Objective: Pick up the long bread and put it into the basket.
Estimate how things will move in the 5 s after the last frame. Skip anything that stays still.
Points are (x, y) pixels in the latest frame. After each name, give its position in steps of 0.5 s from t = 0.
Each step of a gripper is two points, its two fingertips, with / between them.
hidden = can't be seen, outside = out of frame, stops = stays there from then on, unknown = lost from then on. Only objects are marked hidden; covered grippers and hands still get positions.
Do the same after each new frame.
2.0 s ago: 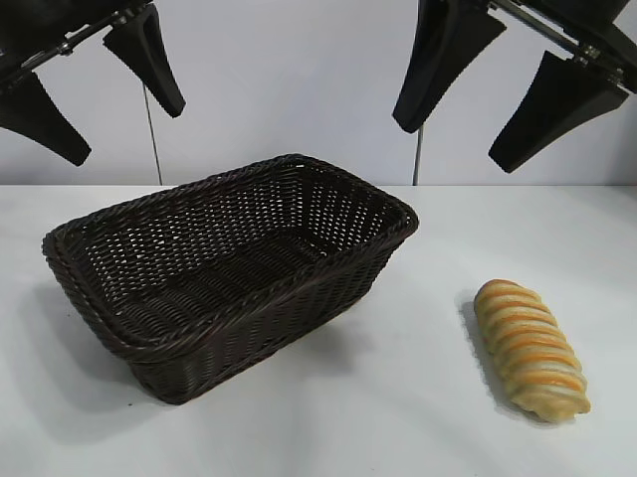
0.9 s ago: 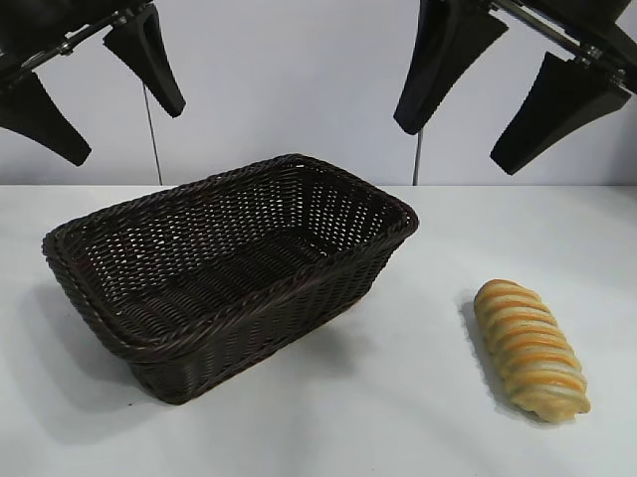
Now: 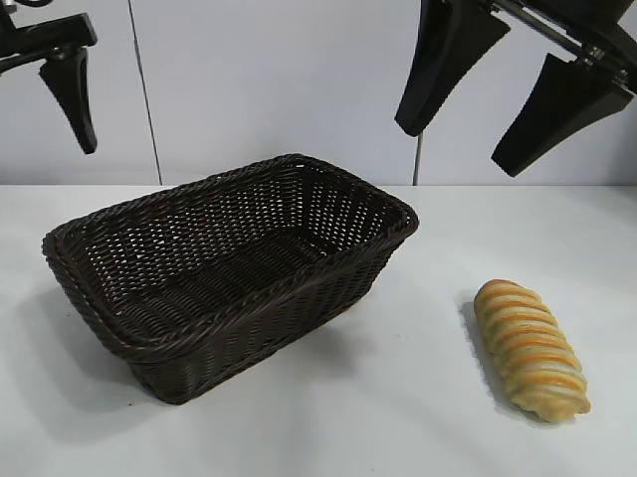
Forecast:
dark wicker basket: (229, 273) (229, 273) (229, 273) (229, 273) (237, 278) (237, 272) (220, 250) (213, 279) (217, 269) (218, 282) (220, 284)
left gripper: (0, 174)/(90, 150) (0, 183)/(66, 161) (0, 259)/(92, 219) (49, 317)/(133, 266) (83, 324)/(130, 294) (78, 295)/(102, 285) (57, 243)/(79, 233) (67, 265)/(89, 256) (80, 267)/(102, 258) (80, 282)/(103, 272) (48, 288)/(130, 264)
right gripper: (406, 130)/(504, 169) (406, 130)/(504, 169) (407, 130)/(504, 169) (410, 133)/(507, 172) (414, 137)/(512, 174) (416, 139)/(515, 175) stops

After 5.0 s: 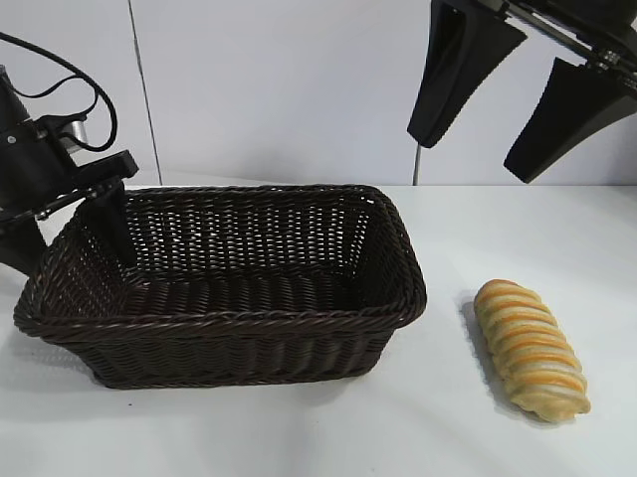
left gripper: (48, 288)/(130, 264) (35, 246)/(109, 220) (0, 55)/(25, 30) outside outside outside outside outside outside outside outside
right gripper: (419, 141)/(516, 175) (419, 141)/(516, 175) (419, 141)/(516, 175) (420, 142)/(517, 176) (426, 146)/(523, 176) (426, 146)/(523, 176) (427, 147)/(524, 176) (428, 148)/(524, 177) (429, 149)/(526, 178) (424, 97)/(519, 130) outside

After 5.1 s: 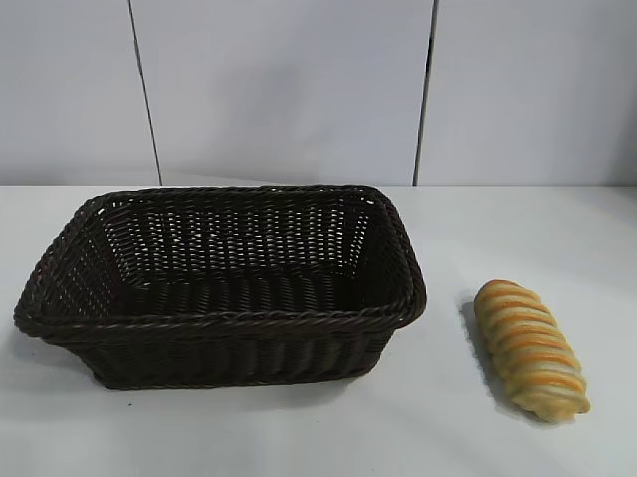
long striped bread: (530, 350) (530, 350) (530, 350) (530, 350) (530, 350) (530, 350) (527, 349) (525, 348) (537, 299) (561, 149) (540, 68)
right gripper: outside outside (535, 62)/(634, 64) (521, 152)/(616, 152) (507, 243)/(598, 240) (495, 318)/(583, 314) (487, 326)/(573, 324) (488, 327)/(555, 325) (513, 277)/(549, 269) (531, 127)/(570, 117) (508, 43)/(549, 35)

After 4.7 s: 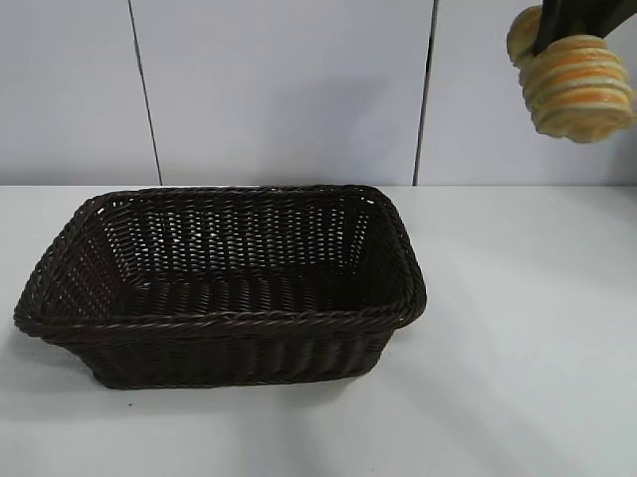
long striped bread: (570, 76) (513, 65) (390, 115) (271, 165) (254, 203) (236, 241) (216, 257) (196, 261) stops
right gripper: (538, 53)/(579, 42) (483, 38)/(523, 32) (362, 89)/(399, 82) (246, 140)/(280, 132) (230, 179)/(270, 171) (214, 218)/(260, 210) (215, 158)/(285, 156) (233, 42)/(335, 47) outside outside outside

